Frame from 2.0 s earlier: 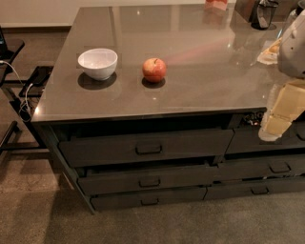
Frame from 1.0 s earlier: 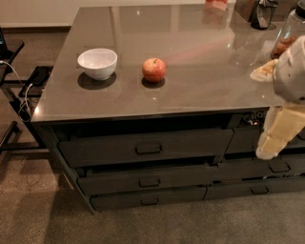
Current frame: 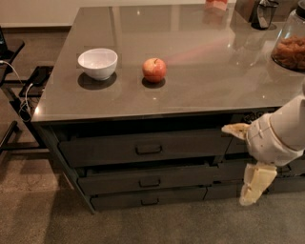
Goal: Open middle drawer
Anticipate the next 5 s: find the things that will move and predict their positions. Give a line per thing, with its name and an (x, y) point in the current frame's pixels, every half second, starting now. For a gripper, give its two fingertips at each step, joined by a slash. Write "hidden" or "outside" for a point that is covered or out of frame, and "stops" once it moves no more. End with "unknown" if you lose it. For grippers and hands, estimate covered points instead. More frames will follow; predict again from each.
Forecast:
gripper: (222, 129)/(244, 203) (220, 130)/(243, 204) (215, 135)/(235, 205) (209, 143)/(226, 207) (203, 152)/(220, 213) (202, 153)/(217, 213) (201, 156)/(210, 213) (199, 157)/(203, 210) (195, 159)/(197, 209) (192, 161)/(191, 209) (189, 160)/(186, 206)

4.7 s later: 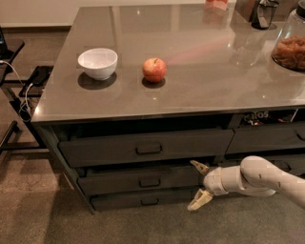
dark gray drawer: (146, 163) (146, 163) (146, 163) (146, 163) (146, 163) (146, 163) (146, 163) (146, 165) (146, 167) stops
gripper: (191, 162)/(189, 209) (188, 159)/(184, 204) (186, 157)/(180, 200) (185, 156)/(177, 196) (184, 156)/(176, 195) (183, 157)/(175, 193) (183, 158)/(175, 191) (178, 163)/(174, 183) (176, 170)/(174, 185) (176, 172)/(174, 186) (177, 173)/(175, 187)

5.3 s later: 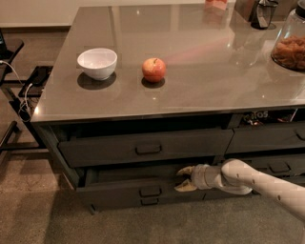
dark gray drawer: (146, 170) (146, 170) (146, 170) (146, 170) (146, 170) (146, 174) (147, 177) stops
gripper: (177, 174)/(175, 188) (177, 174)/(175, 188) (179, 171)/(176, 191) (183, 166)/(178, 196) (187, 162)/(180, 200) (182, 173)/(179, 194) (181, 182)/(180, 198) (182, 183)/(180, 199) (183, 185)/(181, 201) (183, 183)/(181, 201) (185, 178)/(183, 200)

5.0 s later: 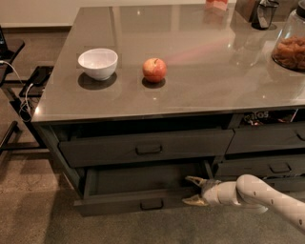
dark gray drawer: (147, 179) (147, 181) (147, 183) (148, 187) (148, 190) (148, 192) (148, 192) (148, 190) (148, 191) (148, 194) (149, 197)
gripper: (185, 178)/(183, 200) (188, 177)/(185, 210) (187, 185)/(185, 208) (187, 194)/(186, 211) (188, 198)/(187, 215) (188, 201)/(187, 219) (188, 200)/(187, 218) (191, 191)/(188, 220) (197, 185)/(193, 237) (194, 197)/(192, 231) (191, 208)/(191, 226)

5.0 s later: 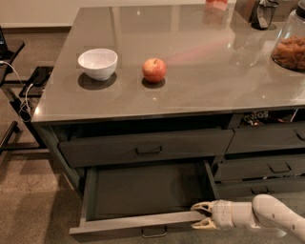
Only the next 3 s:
dark gray drawer: (149, 197) (149, 198) (149, 200) (149, 203) (149, 203) (149, 202) (149, 200)
gripper: (191, 208)/(191, 226) (191, 209)/(191, 227) (193, 212)/(192, 229) (194, 217)/(194, 234) (194, 216)/(194, 233) (195, 210)/(196, 235) (201, 194)/(203, 242)

